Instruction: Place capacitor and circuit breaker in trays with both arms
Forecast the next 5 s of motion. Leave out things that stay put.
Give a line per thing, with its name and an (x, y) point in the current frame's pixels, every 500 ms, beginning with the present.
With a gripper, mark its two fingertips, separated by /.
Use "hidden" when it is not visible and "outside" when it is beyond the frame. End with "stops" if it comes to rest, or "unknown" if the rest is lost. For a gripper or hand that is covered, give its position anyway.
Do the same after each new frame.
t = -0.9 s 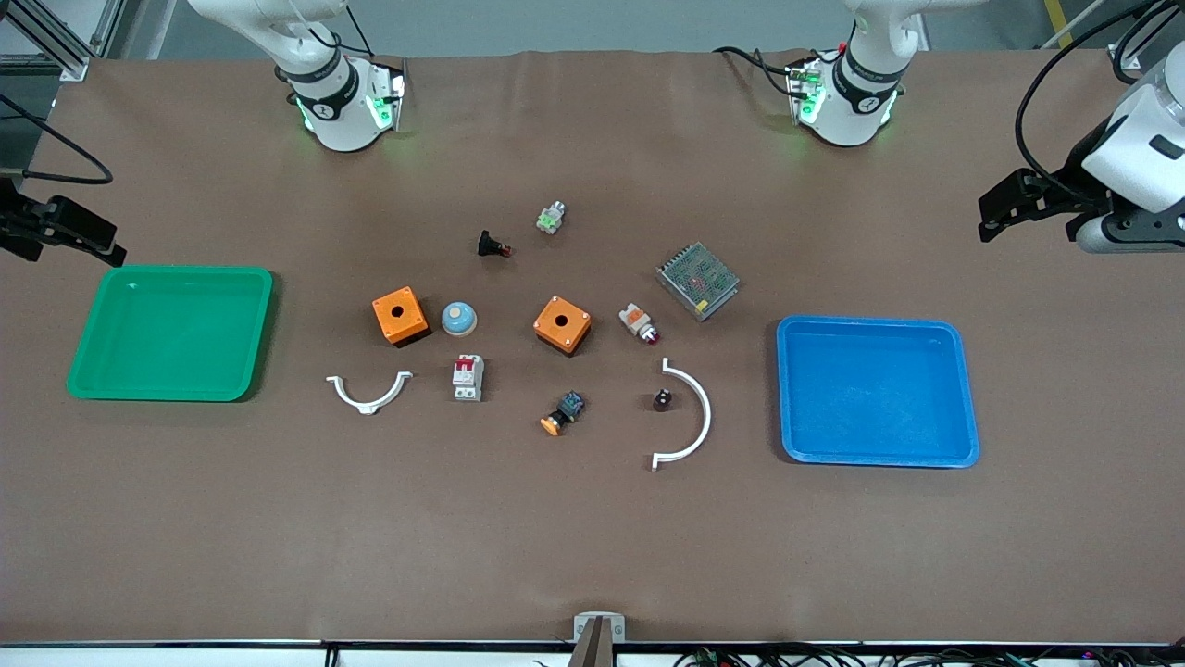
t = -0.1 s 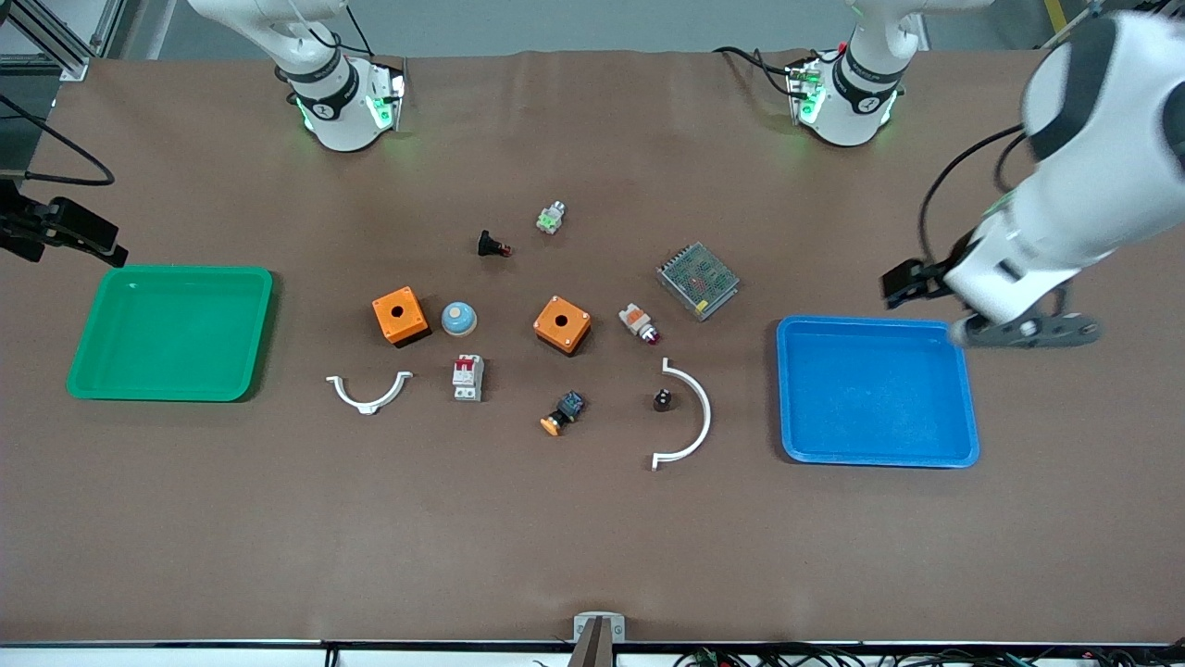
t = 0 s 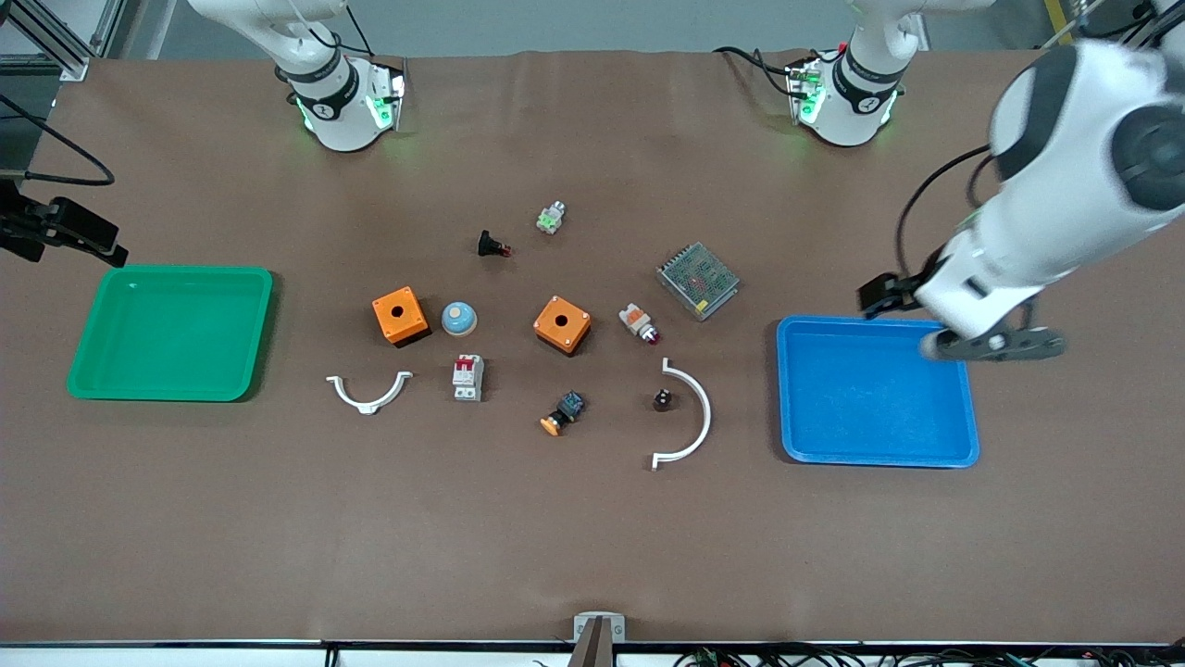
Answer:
small black capacitor: (663, 398) (663, 398) hidden hidden hidden hidden (819, 418) (878, 390) stops
white and red circuit breaker: (468, 378) (468, 378) (468, 378) (468, 378) (468, 378) (468, 378) (467, 378) (458, 374) (271, 332) (211, 340) (152, 348)
robot's left gripper: (863, 317)/(932, 315) (722, 372)/(781, 365) (644, 398)/(688, 389) (647, 403)/(678, 397) (654, 402)/(671, 399) (698, 433)/(718, 429) (833, 427)/(854, 424) (887, 400)/(906, 399) (875, 394)/(904, 392) (904, 418)/(962, 413) (997, 395)/(1075, 390)
robot's right gripper: (45, 255)/(123, 260) (48, 256)/(126, 261) (119, 275)/(194, 274) (314, 335)/(377, 333) (421, 376)/(475, 373) (443, 381)/(493, 378) (451, 381)/(481, 379) (443, 377)/(465, 376) (225, 334)/(252, 334) (64, 322)/(89, 323) (98, 346)/(121, 346)

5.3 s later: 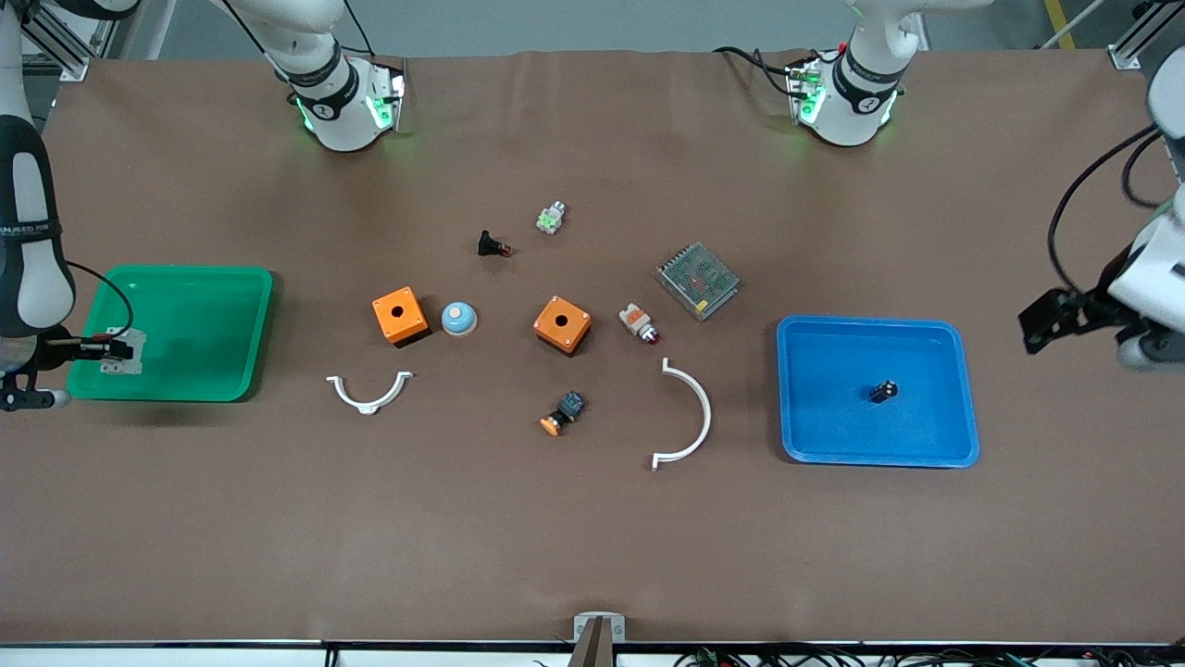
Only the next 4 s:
robot's left gripper: (1033, 349)/(1118, 346) (1066, 262)/(1152, 262) (1029, 230)/(1114, 232) (1000, 221)/(1083, 222) stops
robot's right gripper: (105, 353)/(126, 353) (115, 352)/(135, 352) (123, 350)/(143, 350) (86, 338)/(135, 338) (48, 270)/(110, 274) (80, 214)/(150, 219) (65, 210)/(138, 212) (47, 227)/(123, 230) (37, 250)/(114, 253)

